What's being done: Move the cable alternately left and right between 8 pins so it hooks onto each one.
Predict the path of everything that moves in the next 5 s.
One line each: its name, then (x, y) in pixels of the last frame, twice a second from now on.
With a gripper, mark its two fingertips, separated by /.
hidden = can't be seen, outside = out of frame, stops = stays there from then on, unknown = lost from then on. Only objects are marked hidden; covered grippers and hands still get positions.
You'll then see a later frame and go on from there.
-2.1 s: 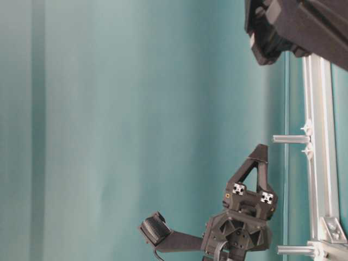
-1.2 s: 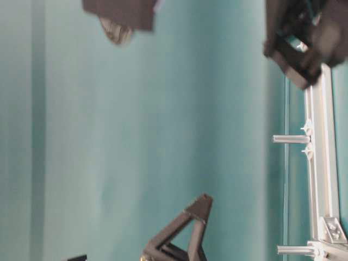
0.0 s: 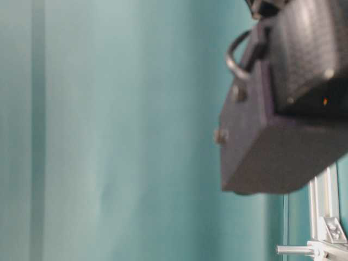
white flat cable: hidden hidden hidden hidden (343, 73) (337, 129) (346, 152) hidden hidden hidden hidden
robot's right gripper: outside outside outside outside (346, 83)/(341, 73) (342, 152)/(334, 145) outside/(342, 172) outside outside outside outside

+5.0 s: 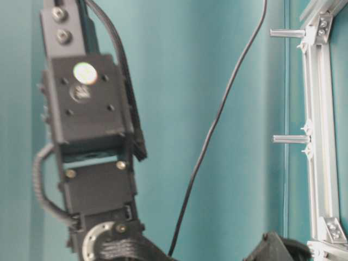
white flat cable: hidden hidden (331, 219) hidden hidden hidden hidden (288, 254) (290, 243) (293, 233) (296, 224)
robot's right gripper: outside outside (339, 239)/(335, 222) (316, 255)/(313, 241) outside outside outside outside/(266, 259) (280, 250)/(276, 238) (286, 229)/(283, 217) (288, 217)/(285, 204)

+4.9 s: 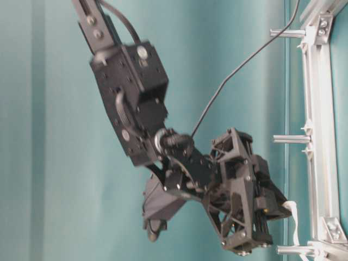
white flat cable: (296, 226) (298, 220) (299, 228) (308, 213) (304, 179) (297, 151) (292, 138) (283, 139) (281, 140) (291, 136) (295, 133)
robot's right gripper: (288, 220)/(285, 207) (293, 207)/(291, 194) (290, 221)/(289, 209) (305, 211)/(304, 199) (306, 122)/(303, 112) (286, 62)/(283, 54) (274, 13)/(268, 5) (244, 16)/(238, 9) (248, 13)/(241, 8) (264, 20)/(258, 16) (279, 21)/(273, 15)

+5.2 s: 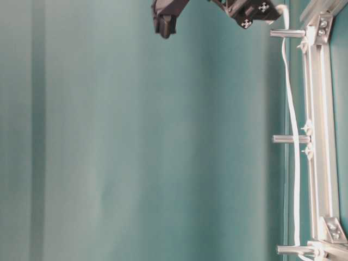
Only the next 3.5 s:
white flat cable: (295, 132) (297, 132) (299, 132) (302, 133) stops
robot's right gripper: (277, 17)/(274, 10) (304, 8)/outside (306, 8)/outside (307, 15)/outside (282, 4)/outside (240, 8)/outside (213, 0)/(220, 1) unknown

